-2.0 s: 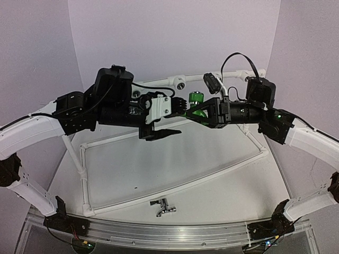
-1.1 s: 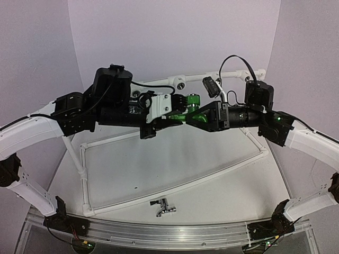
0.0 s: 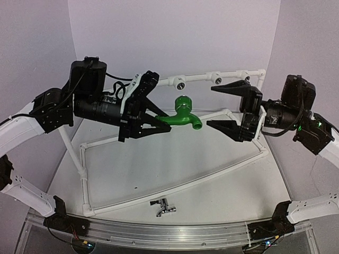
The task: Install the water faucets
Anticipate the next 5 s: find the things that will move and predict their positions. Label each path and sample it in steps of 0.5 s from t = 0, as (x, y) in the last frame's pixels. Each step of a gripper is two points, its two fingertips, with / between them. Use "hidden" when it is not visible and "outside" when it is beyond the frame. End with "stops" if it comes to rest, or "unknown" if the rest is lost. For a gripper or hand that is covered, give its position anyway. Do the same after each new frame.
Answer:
green faucet: (181, 115) (186, 123) (188, 124) (190, 125) (213, 117) (247, 93) (235, 88) (230, 87) stops
robot's left gripper: (171, 121)/(170, 128) (175, 127)/(175, 134) (176, 132)/(175, 138) (179, 128)/(178, 137) (170, 108)/(173, 132) (162, 96)/(173, 120) (155, 94)/(168, 116) (155, 96)/(168, 118) stops
robot's right gripper: (208, 122)/(212, 89) (184, 136)/(182, 120) (183, 130)/(181, 121) (185, 129)/(183, 122) (209, 117)/(210, 108) (244, 99)/(247, 93) (234, 92)/(236, 86) (229, 90)/(231, 84) (230, 91)/(231, 85) (228, 91)/(229, 84) (226, 90)/(228, 84)

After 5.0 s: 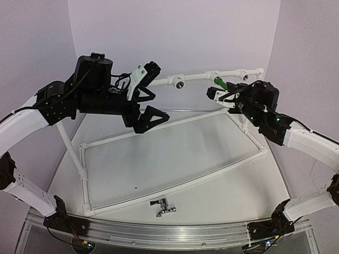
green faucet: (228, 88) (227, 88) (227, 88) (226, 88) stops
robot's right gripper: (226, 90)/(228, 84) (223, 91)/(227, 85) (222, 91)/(226, 86) (221, 91)/(226, 87) (219, 89)/(224, 87) (219, 87)/(223, 86) (219, 85)/(222, 86) (220, 83)/(222, 85) (220, 81)/(221, 84) (220, 82)/(221, 88) (221, 82)/(222, 94)

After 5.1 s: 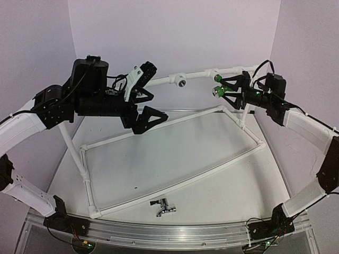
robot's right gripper: (221, 81)/(222, 95) (234, 74)/(236, 89) (238, 74)/(253, 70) (220, 109)/(230, 82) (220, 103)/(227, 80) (217, 94)/(223, 83) (216, 85)/(225, 75) (220, 77)/(232, 68) (226, 68)/(242, 60) (231, 67)/(245, 60) (227, 64)/(229, 62)

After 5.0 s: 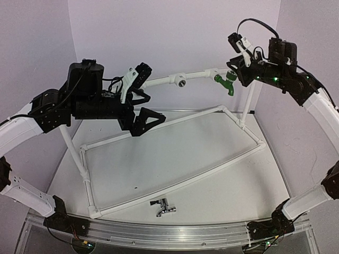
robot's right gripper: (227, 64)/(230, 62) (217, 74)/(218, 74) (228, 73)/(228, 73) (234, 79)/(234, 79) (235, 80)/(249, 69) (232, 99)/(246, 82) (222, 98)/(236, 86) (220, 89)/(227, 87) (222, 89)/(224, 91) (222, 86)/(222, 90) (223, 83)/(222, 102)

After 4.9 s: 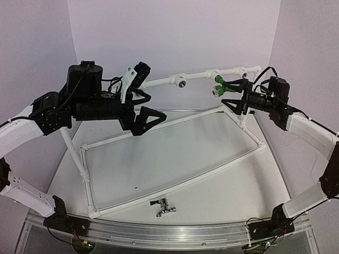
green faucet: (224, 87) (224, 87) (224, 87) (224, 87) (224, 87) (224, 87) (224, 87) (225, 86) (227, 84) (231, 84) (232, 84)
robot's left gripper: (150, 98)/(165, 117) (150, 99)/(165, 118) (149, 97)/(165, 115) (131, 59)/(153, 76) (108, 77)/(125, 94) (112, 89)/(127, 104) stops
robot's right gripper: (223, 84)/(222, 100) (231, 83)/(231, 100) (242, 81)/(257, 71) (223, 96)/(233, 68) (225, 99)/(230, 71) (222, 100)/(224, 78) (218, 95)/(222, 83) (220, 87)/(227, 80) (225, 80)/(232, 79) (233, 79)/(238, 83) (237, 79)/(240, 88)

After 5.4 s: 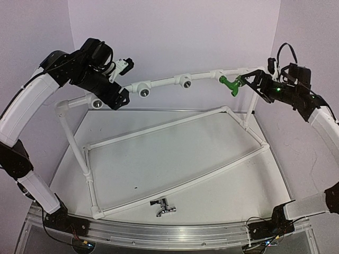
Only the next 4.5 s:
green faucet: (233, 84) (233, 84) (233, 84) (233, 84) (231, 86) (230, 88) (226, 87) (223, 86) stops
robot's right gripper: (242, 77)/(254, 88) (242, 92)/(254, 68) (239, 100)/(240, 75) (232, 93)/(235, 76) (230, 91)/(235, 83) (227, 89)/(232, 87) (222, 85)/(226, 85) (221, 83)/(222, 86) (221, 81)/(221, 88) (225, 80)/(226, 98)

